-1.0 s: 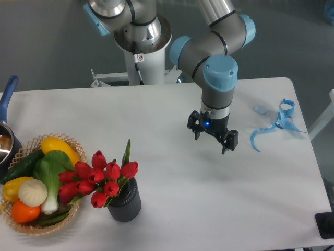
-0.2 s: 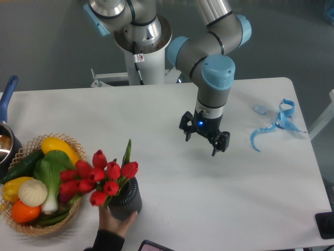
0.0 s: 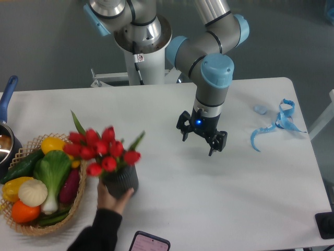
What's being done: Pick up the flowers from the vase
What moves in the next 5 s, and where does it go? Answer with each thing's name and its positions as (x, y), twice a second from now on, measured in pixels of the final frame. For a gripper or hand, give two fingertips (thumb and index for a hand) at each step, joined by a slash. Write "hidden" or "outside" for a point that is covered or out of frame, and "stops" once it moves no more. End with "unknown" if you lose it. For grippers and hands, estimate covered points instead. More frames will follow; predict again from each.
red tulip bouquet: (102, 153) (83, 124) (83, 126) (83, 126) (83, 126) (78, 124) (77, 121) (85, 99) (106, 69) (152, 72) (198, 97)
dark ribbed vase: (120, 176) (105, 151) (106, 152) (106, 152) (106, 152) (103, 156) (98, 144) stops
human hand: (132, 190)/(101, 178) (120, 166)/(88, 155) outside outside outside outside outside outside outside outside outside
gripper: (209, 153)/(185, 139) (207, 150)/(182, 136) (183, 144)/(156, 128) (133, 138)/(111, 116) (100, 138)/(83, 113) (85, 135)/(85, 134) (83, 130)/(83, 130) (85, 112)/(85, 112) (104, 86)/(104, 86) (157, 95)/(157, 95) (203, 111)/(203, 111)

